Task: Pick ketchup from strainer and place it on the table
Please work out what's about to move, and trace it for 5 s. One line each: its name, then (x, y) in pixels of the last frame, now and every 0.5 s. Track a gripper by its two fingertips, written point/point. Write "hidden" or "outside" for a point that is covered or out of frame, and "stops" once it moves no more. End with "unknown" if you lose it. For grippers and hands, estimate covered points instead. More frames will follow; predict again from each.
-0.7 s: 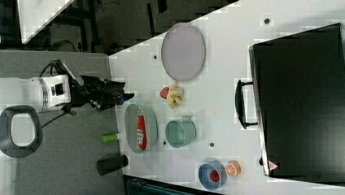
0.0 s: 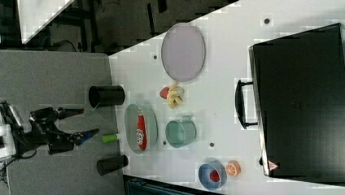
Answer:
red plush ketchup bottle: (141, 131) (141, 131) (141, 131) (141, 132) (141, 132) (141, 132) (137, 132) (133, 131) (128, 131) (128, 115) (128, 99)
robot gripper: (99, 130)/(84, 111) (100, 135)/(88, 123) (102, 139)/(92, 135) (110, 141)/(102, 141) (127, 141)/(119, 141) (145, 141)/(137, 140) (142, 141)/(134, 140) (136, 142)/(128, 141) (131, 143)/(122, 141) (131, 127)/(121, 125) (131, 112)/(121, 110)

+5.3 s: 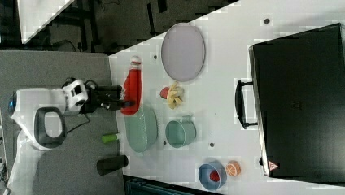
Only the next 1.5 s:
red plush ketchup bottle: (132, 89) (165, 91) (188, 95) (204, 100)
robot gripper: (135, 103)/(125, 100) (165, 107)/(155, 103) (187, 112)/(176, 107) (201, 116)/(191, 111)

